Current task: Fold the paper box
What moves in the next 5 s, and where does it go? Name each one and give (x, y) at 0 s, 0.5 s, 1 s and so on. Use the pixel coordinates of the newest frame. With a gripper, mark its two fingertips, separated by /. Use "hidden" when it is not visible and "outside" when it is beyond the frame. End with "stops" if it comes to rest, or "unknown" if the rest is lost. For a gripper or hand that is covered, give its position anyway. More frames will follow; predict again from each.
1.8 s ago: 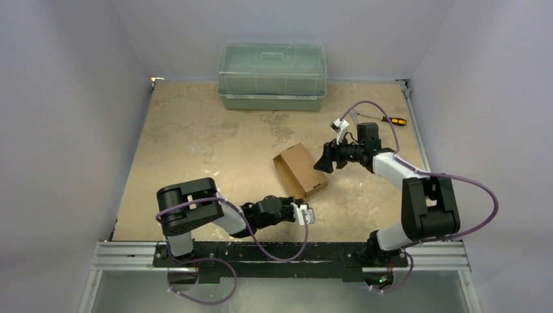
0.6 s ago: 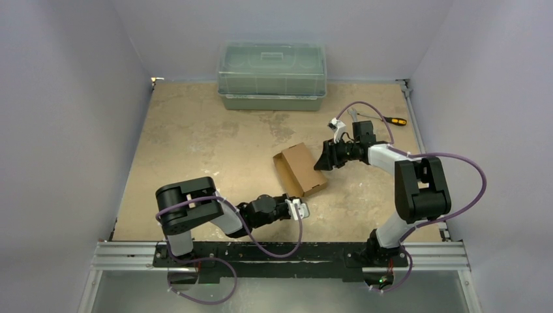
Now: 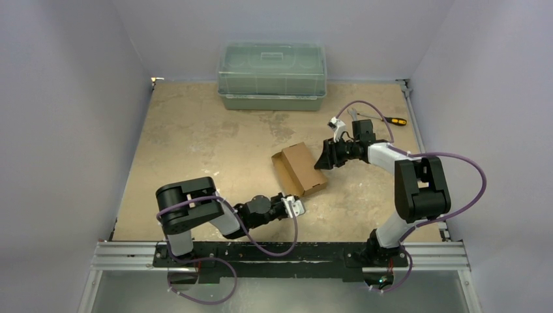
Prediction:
robot's left gripper: (300, 197)/(300, 198) (300, 197)/(300, 198) (299, 197)/(300, 198) (300, 195)/(300, 196) (302, 194)/(303, 195) (309, 190)/(310, 190) (311, 185)/(312, 185) (303, 168)/(311, 174) (275, 190)/(276, 190) (308, 196)/(308, 196) (313, 184)/(313, 184)

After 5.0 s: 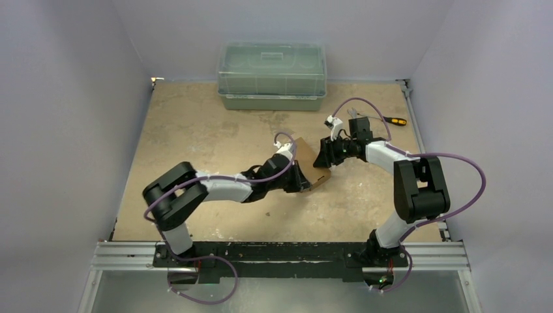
robot's left gripper: (311, 185)/(312, 185) (274, 178)/(275, 178) (302, 194)/(302, 194) (312, 184)/(313, 184) (277, 178)/(278, 178) (274, 160)/(275, 160) (280, 155)/(281, 155) (285, 149)/(286, 148) (282, 156)/(283, 156) (273, 147)/(274, 147) (287, 145)/(288, 145)
robot's right gripper: (313, 165)/(320, 161) (313, 165)/(320, 161) (313, 165)/(320, 162) (314, 162)/(321, 158) (314, 163)/(320, 159) (313, 163)/(320, 159) (313, 164)/(320, 160) (311, 166)/(318, 161) (312, 164)/(322, 158) (316, 141)/(327, 138) (305, 147)/(315, 147)

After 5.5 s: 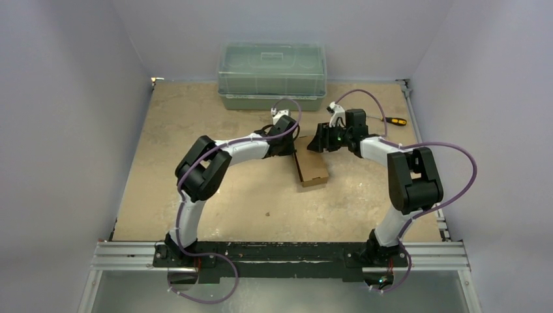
robot's left gripper: (292, 151)/(293, 151) (285, 161)/(285, 161) (275, 149)/(275, 149) (288, 145)/(288, 145) (284, 147)/(285, 147) (282, 179)/(283, 179) (305, 190)/(305, 190) (318, 185)/(319, 185) (295, 180)/(296, 180) (305, 187)/(306, 187) (306, 183)/(307, 183)
robot's right gripper: (306, 148)/(316, 146) (303, 149)/(315, 145) (302, 143)/(315, 140) (302, 147)/(311, 144) (302, 143)/(315, 139) (312, 157)/(325, 152) (317, 165)/(328, 163) (315, 163)/(326, 160) (312, 168)/(323, 164) (313, 168)/(321, 165) (311, 165)/(323, 160)

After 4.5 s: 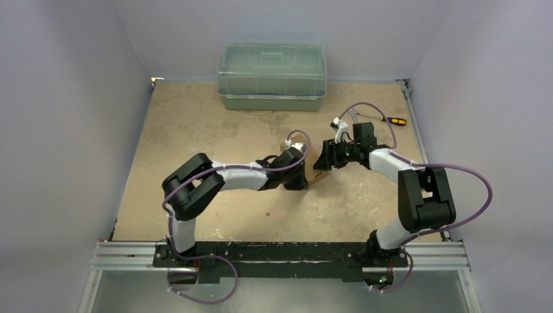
brown cardboard box: (307, 160) (305, 160) (302, 160) (302, 160) (302, 160) (302, 157) (301, 156) (300, 156) (300, 156) stops
robot's left gripper: (307, 187)/(307, 187) (303, 183)/(304, 183) (268, 189)/(280, 187) (287, 176)/(299, 171) (293, 167)/(297, 165) (293, 163)/(293, 163) (290, 164)/(290, 164) (282, 173)/(283, 172) (276, 166)/(281, 165) (304, 152)/(305, 152) (299, 157)/(299, 157)
robot's right gripper: (313, 167)/(321, 164) (311, 166)/(323, 160) (311, 167)/(321, 162) (312, 166)/(320, 163) (314, 165)/(319, 163) (312, 163)/(317, 160) (313, 157)/(323, 152) (322, 154)/(326, 154) (314, 161)/(317, 160) stops

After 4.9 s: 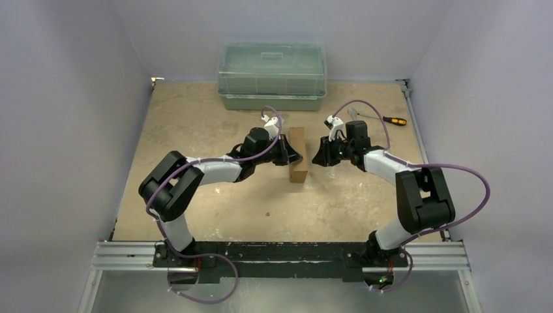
brown cardboard box: (297, 155) (287, 154) (278, 152) (275, 151) (275, 151) (275, 151) (278, 154) (280, 159) (281, 160) (281, 160) (288, 163)
robot's left gripper: (300, 157)/(301, 157) (290, 156)/(290, 156) (268, 150)/(268, 150) (255, 137)/(272, 146) (268, 131)/(279, 152) (273, 142)/(278, 151) (271, 142)/(277, 146) (272, 153)/(282, 152) (256, 138)/(258, 138) (263, 159)/(264, 159) (275, 171)/(276, 171)
robot's right gripper: (312, 161)/(316, 159) (313, 159)/(316, 158) (313, 159)/(316, 158) (311, 161)/(317, 157) (311, 170)/(318, 156) (311, 172)/(317, 157) (312, 173)/(318, 158) (313, 172)/(319, 158) (315, 161)/(319, 157) (306, 165)/(306, 165) (301, 171)/(301, 171)

